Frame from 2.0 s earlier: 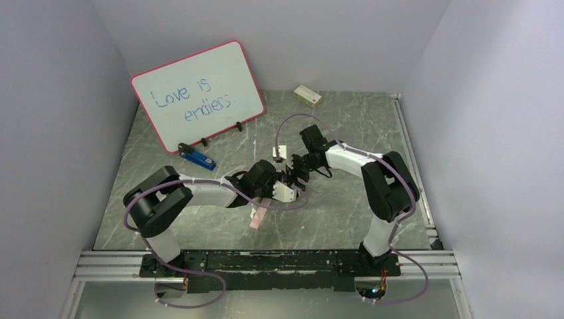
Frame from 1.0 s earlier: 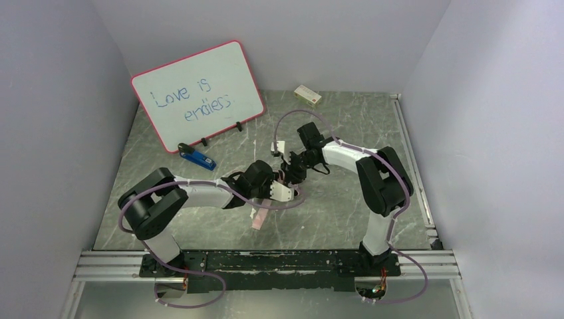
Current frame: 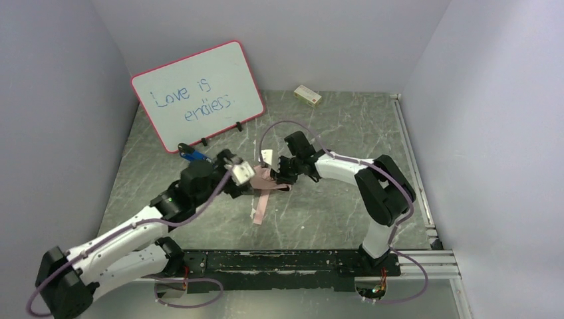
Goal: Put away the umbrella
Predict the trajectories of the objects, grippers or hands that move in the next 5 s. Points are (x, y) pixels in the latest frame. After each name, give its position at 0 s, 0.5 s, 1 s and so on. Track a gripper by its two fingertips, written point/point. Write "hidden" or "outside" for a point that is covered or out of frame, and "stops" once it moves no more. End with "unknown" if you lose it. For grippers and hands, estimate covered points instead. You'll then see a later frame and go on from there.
robot's left gripper: (237, 155)/(250, 177) (221, 136)/(236, 151) (248, 159)/(249, 174) (261, 170)/(258, 185) (261, 172)/(259, 187) (258, 177)/(258, 189) (258, 178)/(258, 188) (259, 179)/(259, 188) (258, 178)/(259, 187) (254, 175)/(256, 185) (253, 175)/(256, 184)
robot's right gripper: (278, 181)/(278, 175) (277, 181)/(277, 176) (277, 181)/(277, 175) (277, 181)/(277, 175) (277, 181)/(277, 175) (277, 181)/(277, 175) (277, 181)/(277, 176) (282, 190)/(284, 172) (283, 184)/(296, 172) (286, 185)/(306, 178) (286, 189)/(308, 183)

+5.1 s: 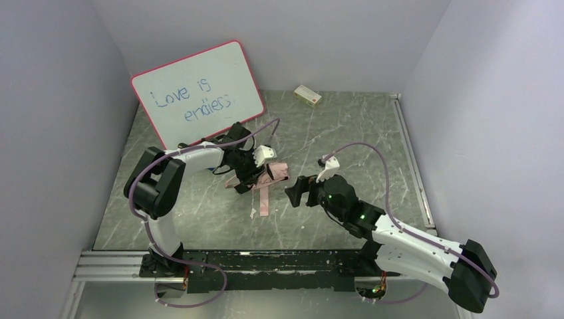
robot's right gripper: (287, 189)/(308, 183) (274, 197)/(297, 191) (256, 213)/(277, 207) (254, 209)/(273, 205) (256, 203)/(272, 200) (259, 199)/(268, 197) (267, 196)/(267, 196) (277, 197)/(277, 197) (274, 205)/(274, 205) (280, 213)/(281, 212) (288, 210)/(294, 208)

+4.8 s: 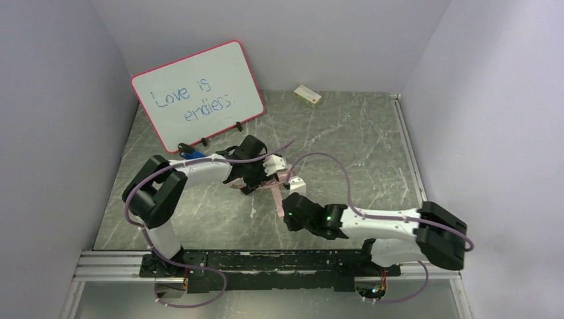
pink folding umbrella: (264, 177) (269, 174) (271, 171) (273, 169) (275, 165) (277, 164) (278, 164) (278, 164) (278, 165) stops
robot's left gripper: (258, 175)/(260, 185) (259, 171)/(262, 181) (261, 169)/(263, 179) (264, 166)/(266, 176) (267, 159)/(267, 169) (268, 156)/(268, 165) (269, 157)/(269, 166) (269, 158)/(269, 167) (269, 160)/(270, 175) (264, 158)/(271, 179) (252, 142)/(260, 160)
robot's right gripper: (285, 218)/(289, 217) (311, 174)/(323, 176) (304, 143)/(325, 147) (299, 117)/(317, 110) (294, 142)/(302, 127) (294, 158)/(296, 142) (287, 160)/(288, 145) (285, 167)/(286, 157) stops

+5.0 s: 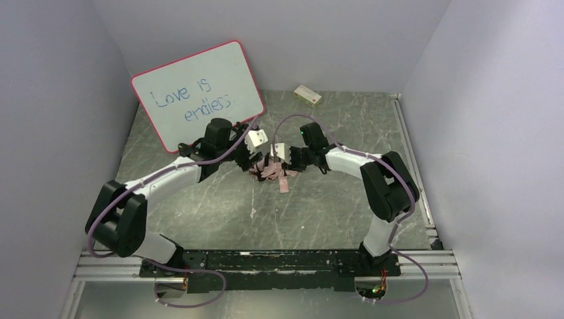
robot's left gripper: (254, 142)/(262, 159) (268, 154)/(270, 170) (270, 160)/(272, 174) (270, 165)/(272, 176) (271, 167)/(273, 176) (272, 168)/(274, 176) (273, 169)/(275, 177) stops
robot's right gripper: (285, 168)/(285, 161) (285, 169)/(285, 162) (285, 169)/(284, 162) (285, 169)/(284, 162) (285, 169)/(284, 163) (286, 171)/(285, 162) (290, 178)/(290, 161) (292, 159)/(303, 150) (302, 167)/(313, 171) (293, 181)/(302, 189) (292, 182)/(299, 192)

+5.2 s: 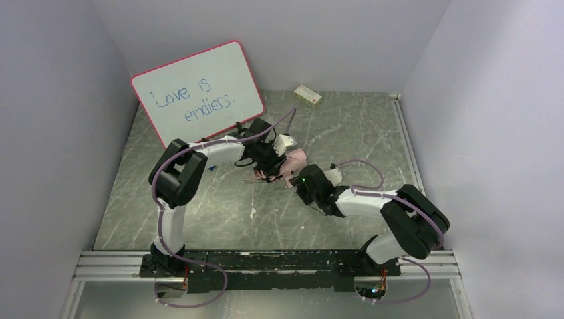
robot's right gripper: (291, 180)/(297, 190) (288, 175)/(294, 184) (285, 173)/(290, 180) (292, 172)/(300, 176) (287, 172)/(295, 175) (282, 174)/(289, 177) (282, 176)/(288, 180) (280, 177)/(285, 183) (276, 180)/(281, 186) (279, 176)/(284, 183) (285, 174)/(290, 181)

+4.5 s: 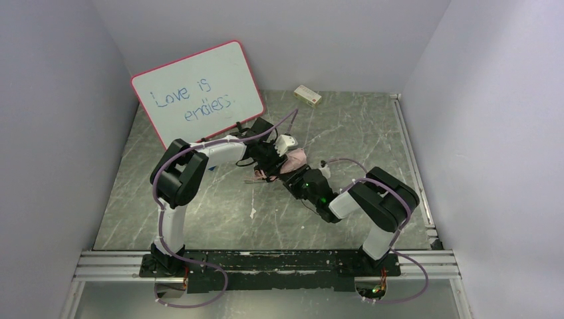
robot's right gripper: (280, 176)/(285, 183) (286, 174)/(290, 181) (289, 178)/(291, 181) (293, 182)/(293, 182) (297, 189)/(297, 189) (297, 181)/(297, 181) (294, 170)/(294, 170) (292, 162)/(292, 162) (290, 156)/(291, 156) (291, 147)/(292, 148) (301, 156)/(302, 157)

